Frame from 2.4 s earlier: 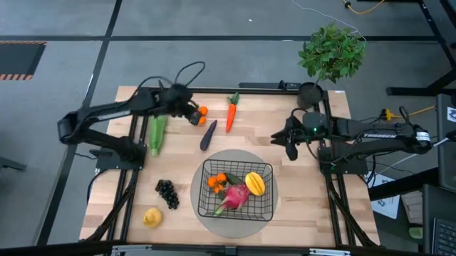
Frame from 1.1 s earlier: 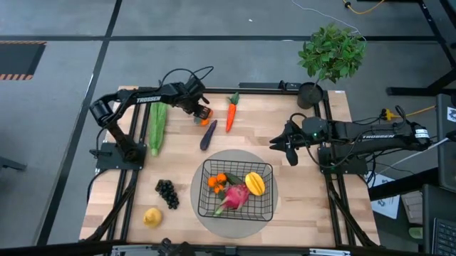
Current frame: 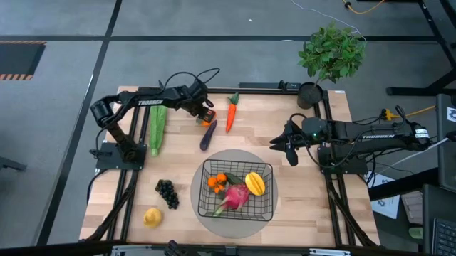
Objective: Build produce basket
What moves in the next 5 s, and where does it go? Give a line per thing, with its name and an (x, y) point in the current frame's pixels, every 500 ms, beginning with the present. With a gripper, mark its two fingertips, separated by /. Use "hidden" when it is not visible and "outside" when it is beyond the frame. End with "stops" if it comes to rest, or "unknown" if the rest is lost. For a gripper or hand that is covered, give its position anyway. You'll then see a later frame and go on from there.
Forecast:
orange tangerine cluster: (206, 117) (209, 116) (212, 119) (218, 144) (221, 173) (218, 176) stops
robot's left gripper: (205, 112)/(208, 113) (209, 113)/(211, 115) (215, 108)/(215, 109) (219, 149)/(219, 149) (226, 169)/(225, 172) (218, 124)/(219, 127) (205, 114)/(207, 116) (208, 117)/(210, 119) (213, 120)/(217, 124) (211, 126)/(215, 131) (210, 134)/(214, 138)

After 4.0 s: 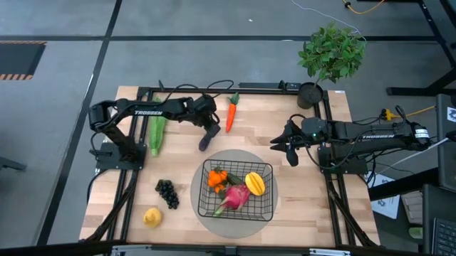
purple eggplant: (208, 137) (207, 136) (207, 135) (207, 133) (215, 133) (223, 170) (218, 193) stops
robot's left gripper: (213, 120)/(217, 124) (211, 126)/(215, 131) (210, 134)/(214, 138) (211, 128)/(213, 130) (226, 126)/(227, 128) (238, 166)/(236, 172) (239, 167)/(237, 175) (220, 139)/(221, 147) (209, 120)/(212, 128) (199, 120)/(202, 128) (199, 120)/(202, 128)
robot's right gripper: (270, 148)/(271, 143) (270, 149)/(271, 144) (269, 149)/(270, 144) (269, 149)/(270, 145) (269, 149)/(270, 145) (269, 149)/(270, 144) (269, 149)/(270, 144) (264, 133)/(266, 129) (244, 120)/(247, 117) (226, 116)/(230, 113) (225, 118)/(230, 117)

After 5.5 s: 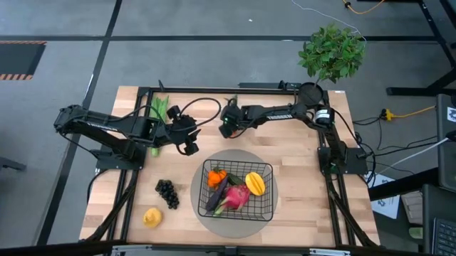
orange carrot: (233, 117) (237, 121) (242, 125) (247, 131) (250, 128) (250, 145) (251, 162) (250, 175) (249, 180) stops
robot's left gripper: (199, 120)/(202, 128) (199, 120)/(202, 128) (199, 120)/(202, 128) (198, 120)/(202, 128) (197, 119)/(201, 127) (196, 116)/(201, 124) (196, 116)/(201, 124) (196, 116)/(200, 124) (195, 115)/(200, 122) (188, 112)/(193, 119) (173, 111)/(180, 116)
robot's right gripper: (232, 126)/(236, 123) (242, 134)/(245, 131) (245, 138)/(248, 135) (252, 140)/(252, 139) (256, 135)/(256, 135) (265, 165)/(265, 165) (254, 176)/(254, 173) (254, 174)/(255, 165) (263, 163)/(264, 154) (273, 139)/(275, 130) (291, 134)/(296, 128)

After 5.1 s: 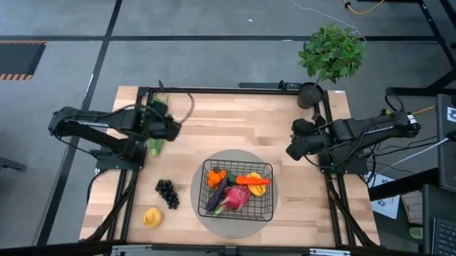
dark grape bunch: (167, 193) (167, 193) (167, 193) hidden hidden hidden hidden (186, 179) (217, 177) (227, 175) (226, 174)
robot's left gripper: (165, 110)/(172, 114) (159, 110)/(167, 112) (165, 150)/(170, 155) (162, 176)/(164, 183) (167, 184)/(166, 192) (171, 186)/(170, 194) (169, 189)/(169, 189) (178, 177)/(178, 177) (220, 168)/(219, 170) (228, 160)/(227, 167) (227, 165)/(225, 173)

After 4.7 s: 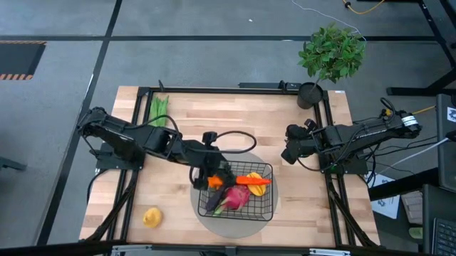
robot's left gripper: (228, 161)/(227, 168) (217, 169)/(215, 177) (174, 195)/(175, 202) (152, 218)/(153, 225) (147, 220)/(148, 228) (146, 216)/(147, 223) (147, 213)/(149, 219) (145, 216)/(145, 219) (145, 215)/(145, 216) (149, 216)/(149, 216) (152, 211)/(154, 216)
robot's right gripper: (285, 141)/(290, 135) (285, 141)/(290, 135) (285, 143)/(290, 137) (285, 144)/(289, 138) (282, 146)/(287, 141) (280, 148)/(284, 143) stops

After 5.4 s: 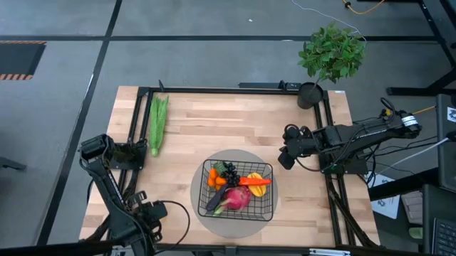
yellow pear: hidden hidden (152, 201) (178, 199) (204, 196) (214, 198) (214, 203) stops
robot's left gripper: (154, 209)/(156, 214) (154, 211)/(155, 212) (154, 203)/(154, 203) (183, 190)/(183, 190) (204, 186)/(204, 186) (209, 187)/(209, 192) (201, 148)/(202, 153) (169, 107)/(173, 110) (163, 124)/(168, 127) (153, 132)/(164, 134) (154, 135)/(164, 138)

